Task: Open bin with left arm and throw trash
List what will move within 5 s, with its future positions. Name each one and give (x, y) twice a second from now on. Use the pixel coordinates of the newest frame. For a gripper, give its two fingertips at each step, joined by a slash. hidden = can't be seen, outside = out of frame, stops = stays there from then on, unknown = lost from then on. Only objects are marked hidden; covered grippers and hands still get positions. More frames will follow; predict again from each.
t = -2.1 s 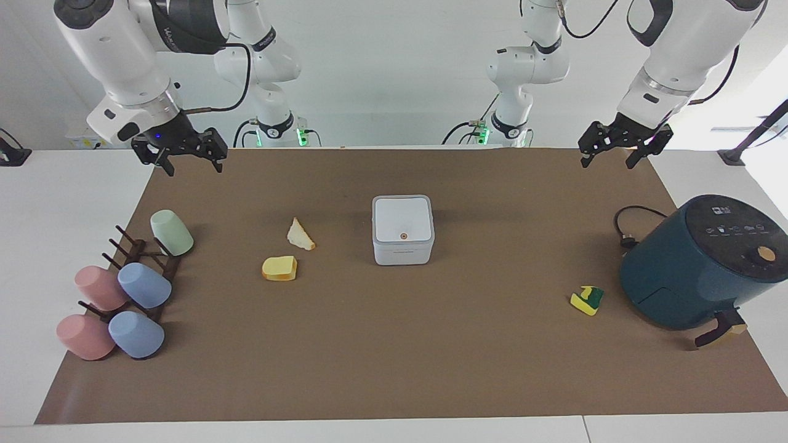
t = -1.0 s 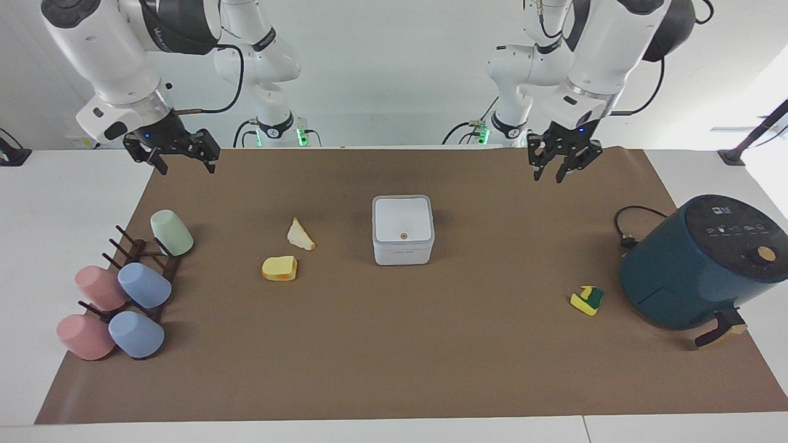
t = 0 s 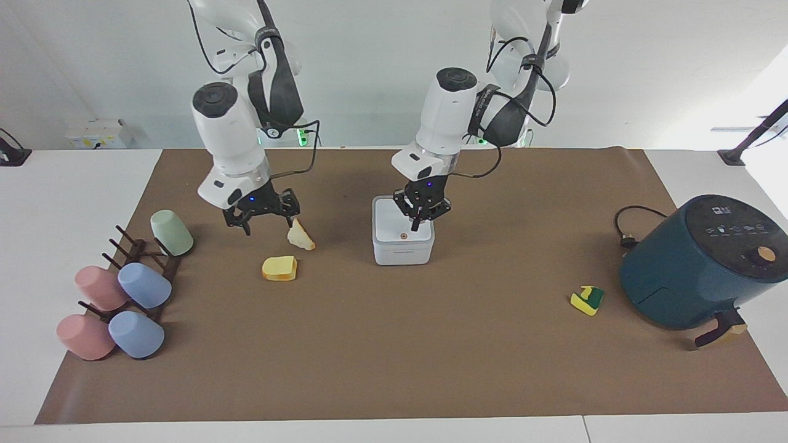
white bin lid: (403, 218) (403, 218) (402, 212) (401, 192) stops
pale bread wedge: (299, 235) (299, 235) (299, 235) (300, 235) (303, 236) (312, 235) (373, 229) (407, 222) (407, 226) (402, 229) (403, 231)
yellow-green sponge piece: (587, 300) (587, 300) (587, 300) (587, 300) (587, 300) (587, 300) (587, 300) (587, 300) (586, 299) (573, 285) (523, 243)
robot's left gripper: (414, 230)/(415, 231) (405, 237)/(406, 237) (411, 223)/(412, 223) (474, 186)/(478, 186) (534, 178)/(568, 176) (586, 176)/(626, 173) (584, 237)/(623, 234) (573, 291)/(611, 290) (565, 303)/(597, 304) (578, 290)/(581, 291) (520, 246)/(522, 246)
robot's right gripper: (251, 233)/(289, 226) (280, 239)/(314, 230) (287, 241)/(318, 229) (288, 245)/(316, 231) (296, 244)/(307, 237) (306, 236)/(313, 232) (374, 227)/(380, 226) (406, 219)/(412, 218) (390, 220)/(420, 214) (343, 245)/(379, 234) (285, 271)/(320, 259)

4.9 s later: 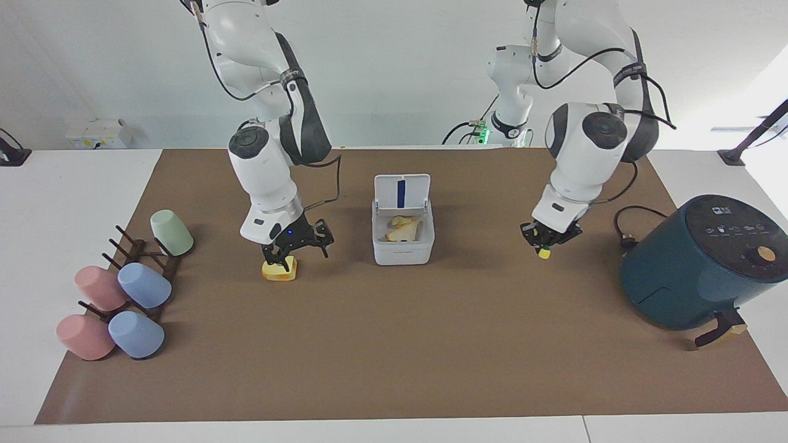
yellow food chunk: (280, 268) (281, 268) (284, 268) (283, 269) (293, 266) (339, 242) (409, 220) (408, 224) (419, 231) stops
yellow-green sponge piece: (544, 249) (443, 222) (409, 216) (391, 223) stops
robot's left gripper: (541, 253)/(543, 253) (437, 227)/(439, 227) (398, 220)/(412, 221) (392, 214)/(427, 214) (452, 209)/(488, 207) (549, 202)/(587, 202) (589, 183)/(630, 182) (603, 169)/(644, 167) (601, 168)/(642, 167) stops
robot's right gripper: (289, 269)/(324, 256) (270, 280)/(303, 266) (275, 281)/(300, 259) (270, 279)/(289, 258) (281, 268)/(284, 266) (340, 233)/(343, 232) (410, 215)/(414, 214) (397, 216)/(415, 214) (343, 209)/(382, 207) (229, 173)/(271, 174) (206, 165)/(248, 167)

